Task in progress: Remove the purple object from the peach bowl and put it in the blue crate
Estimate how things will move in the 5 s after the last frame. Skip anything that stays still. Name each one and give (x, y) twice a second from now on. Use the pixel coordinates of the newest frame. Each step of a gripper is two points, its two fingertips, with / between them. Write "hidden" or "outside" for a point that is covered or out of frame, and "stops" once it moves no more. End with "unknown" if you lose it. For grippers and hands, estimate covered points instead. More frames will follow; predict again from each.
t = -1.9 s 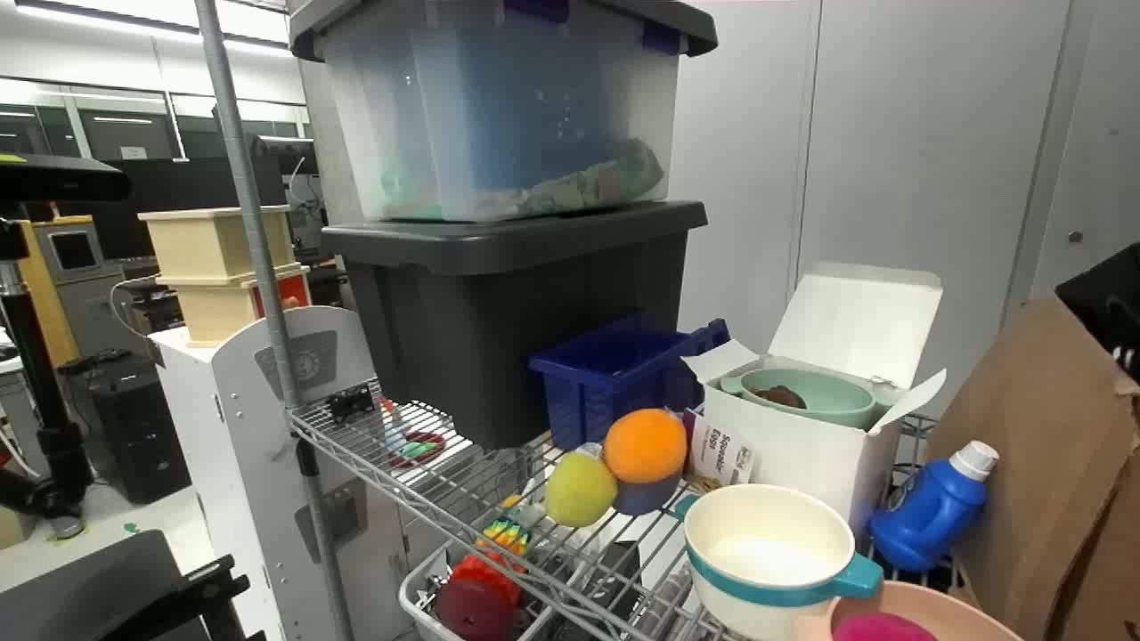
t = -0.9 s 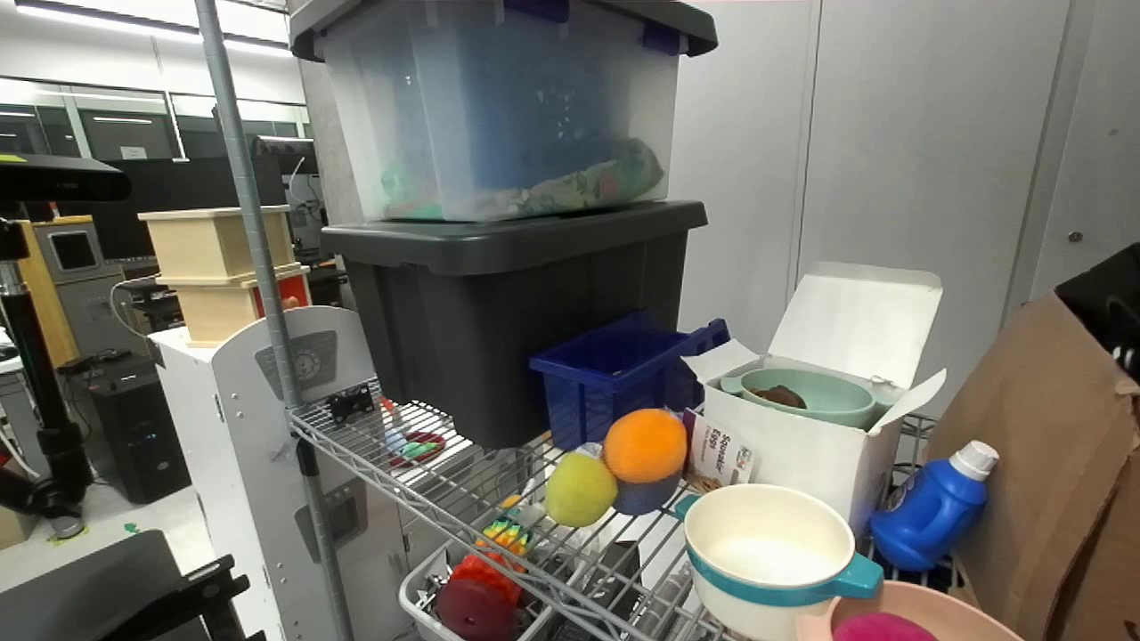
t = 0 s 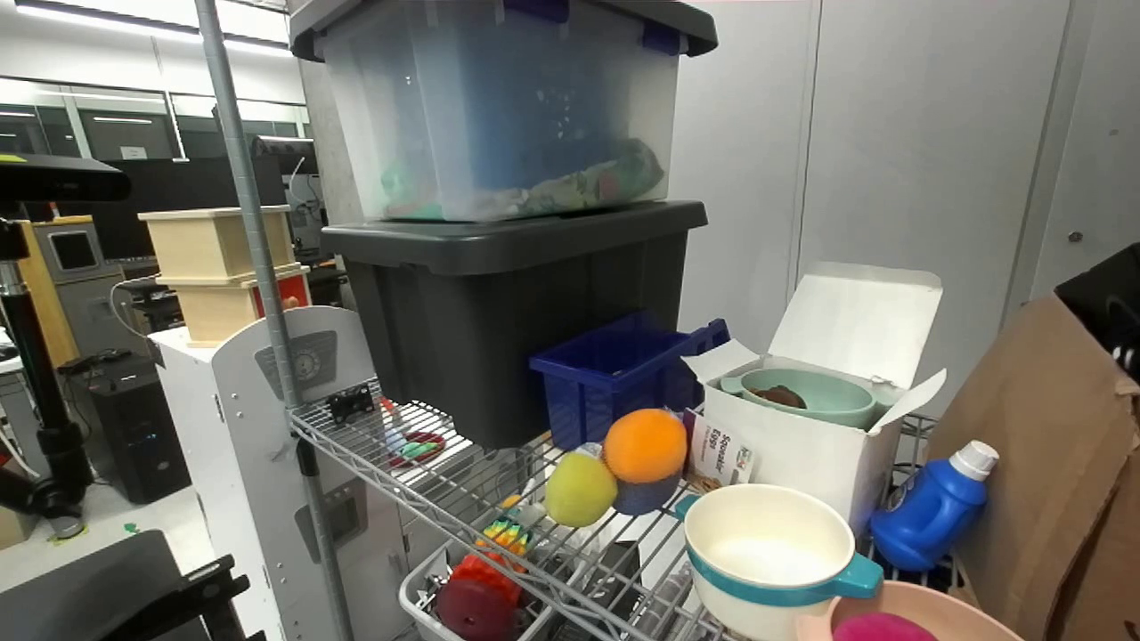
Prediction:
gripper: outside outside outside outside outside outside outside/(464, 56) (712, 254)/(593, 261) (825, 356)/(689, 344) (954, 464)/(783, 427) (1043, 558)/(848, 499)

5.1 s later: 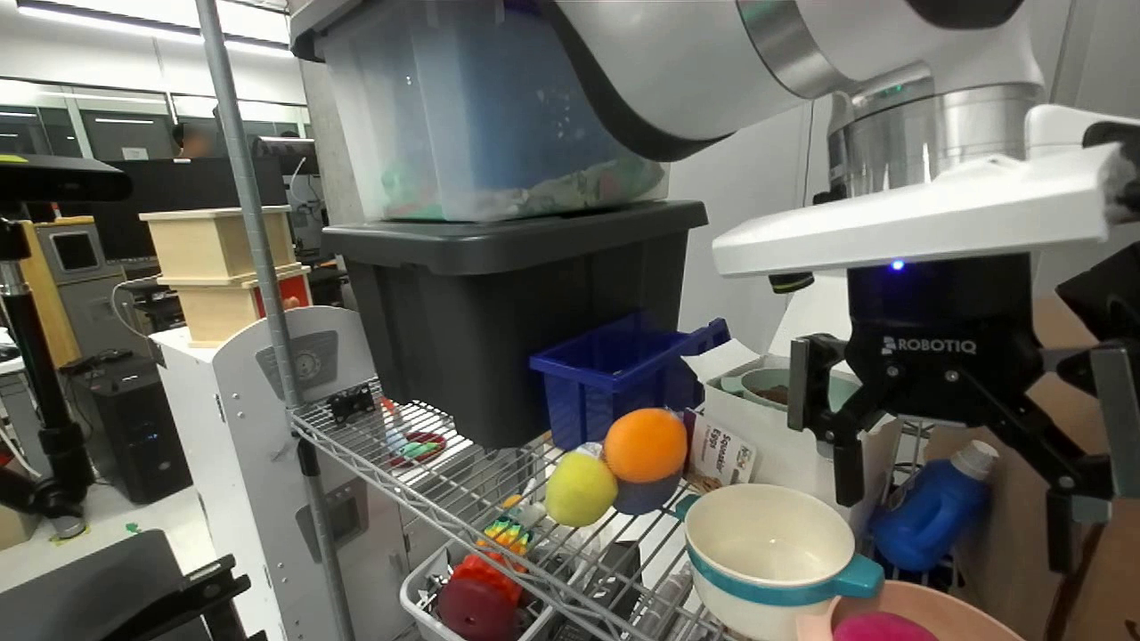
purple plush radish with green leaves: (885, 630) (885, 630) (885, 630) (885, 630) (885, 633) (895, 637) (894, 628) (883, 508) (835, 418) (757, 360) (686, 331)
gripper: (1052, 565)/(855, 504) (1062, 606)/(865, 537) outside/(853, 575) outside/(852, 614) outside/(844, 632) outside outside (877, 522)/(855, 514) (824, 416)/(805, 411) (753, 364)/(737, 361) (668, 331)/(656, 329)

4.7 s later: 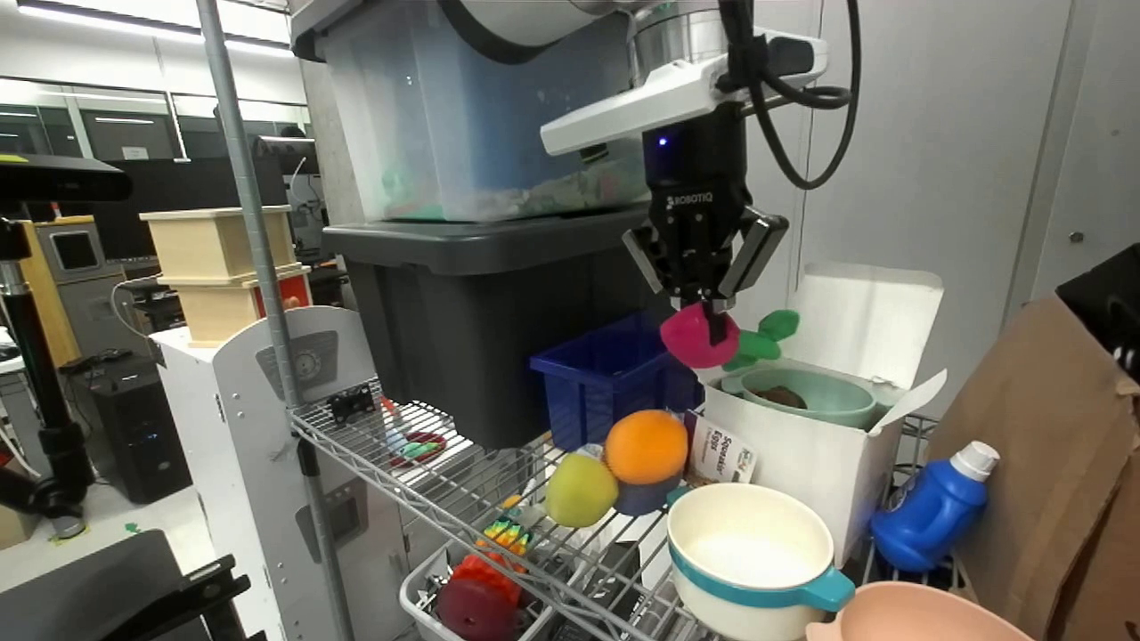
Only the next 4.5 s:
purple plush radish with green leaves: (718, 337) (657, 327) (597, 317) (612, 325) (629, 331) (602, 361) (611, 367) stops
gripper: (713, 342)/(697, 339) (632, 322)/(621, 320) (593, 319)/(584, 318) (608, 326)/(599, 324) (640, 299)/(603, 295) (666, 267)/(608, 262) (700, 243)/(622, 239) (654, 216)/(543, 213) (446, 48)/(311, 75) outside

